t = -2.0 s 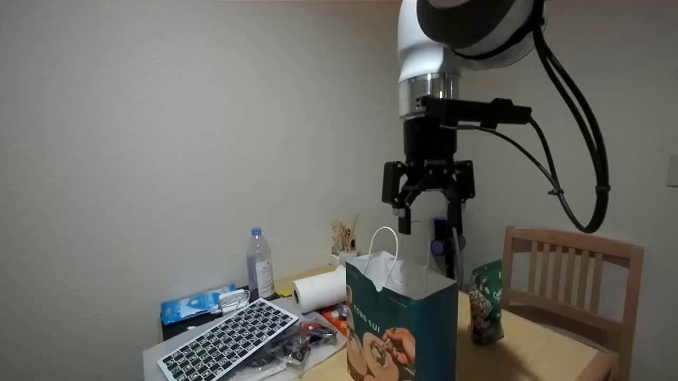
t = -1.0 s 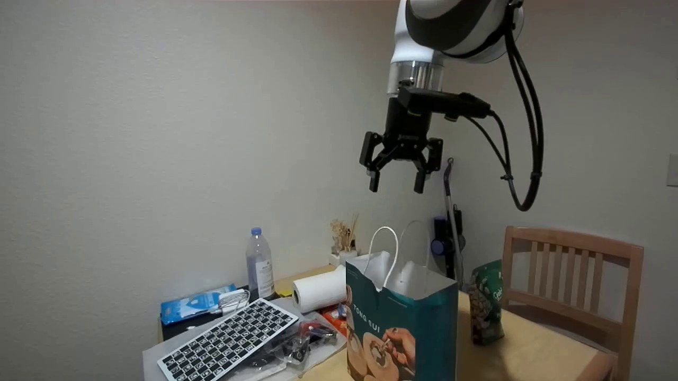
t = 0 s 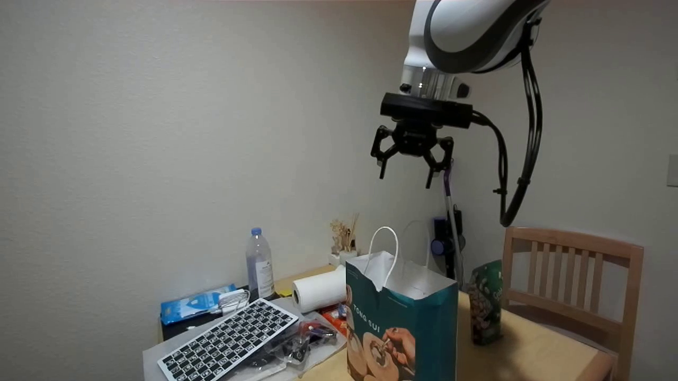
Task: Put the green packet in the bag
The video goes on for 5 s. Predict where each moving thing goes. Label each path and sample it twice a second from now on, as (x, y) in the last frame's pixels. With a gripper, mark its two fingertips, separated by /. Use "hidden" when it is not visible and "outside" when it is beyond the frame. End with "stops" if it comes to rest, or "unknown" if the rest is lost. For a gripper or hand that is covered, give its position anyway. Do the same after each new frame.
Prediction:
gripper: (426, 186)/(385, 178) (439, 187)/(399, 178) (491, 207)/(452, 196) (508, 217)/(468, 205) (506, 230)/(469, 217) (518, 252)/(484, 239) (520, 255)/(486, 241) (520, 273)/(486, 261) (510, 284)/(483, 275) (495, 273)/(479, 267) (487, 247)/(485, 247)

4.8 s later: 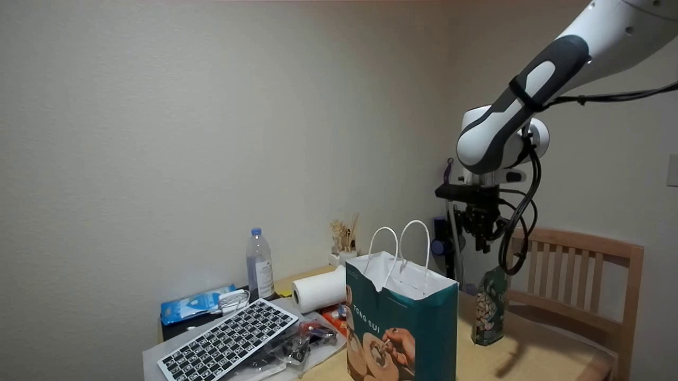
green snack packet: (490, 306) (487, 304) (487, 304) (487, 304) (487, 304) (482, 301) (476, 297) (463, 270) (459, 266) (467, 278) (476, 289)
gripper: (487, 253)/(479, 250) (496, 254)/(488, 252) (503, 260)/(482, 255) (504, 264)/(473, 256) (505, 274)/(476, 265) (495, 276)/(479, 270) (482, 267)/(480, 266) (464, 230)/(464, 230) (470, 231)/(470, 231) (474, 244)/(474, 243) (475, 250)/(475, 249)

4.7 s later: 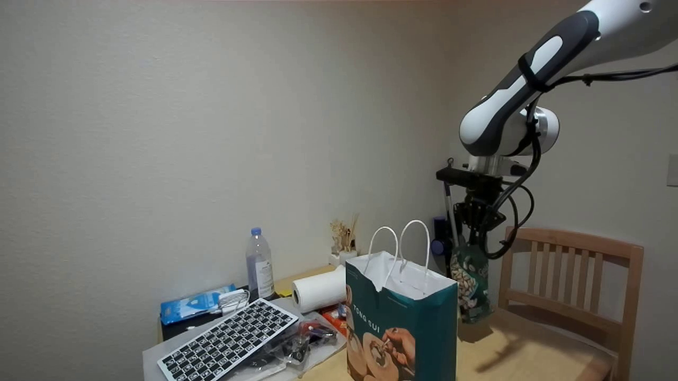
green snack packet: (470, 282) (479, 293) (488, 304) (494, 311) (495, 311) (495, 311) (494, 311) (493, 311) (491, 310) (488, 306) (489, 288)
gripper: (474, 244)/(474, 244) (477, 254)/(477, 254) (484, 264)/(484, 264) (492, 268)/(483, 264) (492, 253)/(474, 246) (508, 267)/(479, 257) (510, 279)/(482, 268) (511, 287)/(483, 277) (506, 315)/(488, 308) (496, 310)/(488, 307) (496, 291)/(488, 289)

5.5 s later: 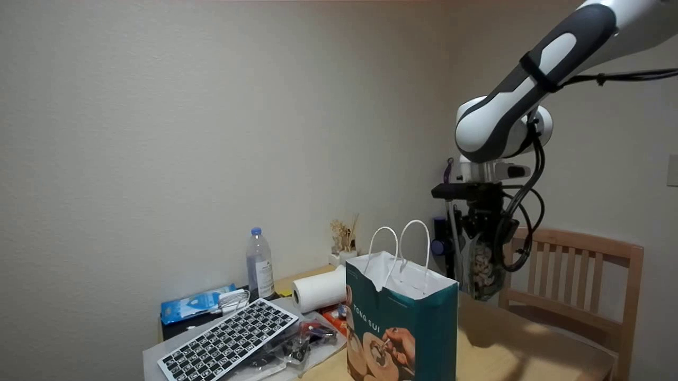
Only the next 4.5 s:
green snack packet: (485, 261) (487, 256) (458, 233) (437, 209) (409, 194) (416, 221) (421, 246) (414, 260) hidden hidden
gripper: (495, 261)/(486, 258) (502, 259)/(493, 257) (470, 230)/(461, 227) (448, 204)/(437, 201) (419, 186)/(408, 184) (414, 194)/(403, 192) (430, 234)/(418, 233) (420, 248)/(407, 248) (428, 248)/(396, 249) (428, 226)/(379, 224)

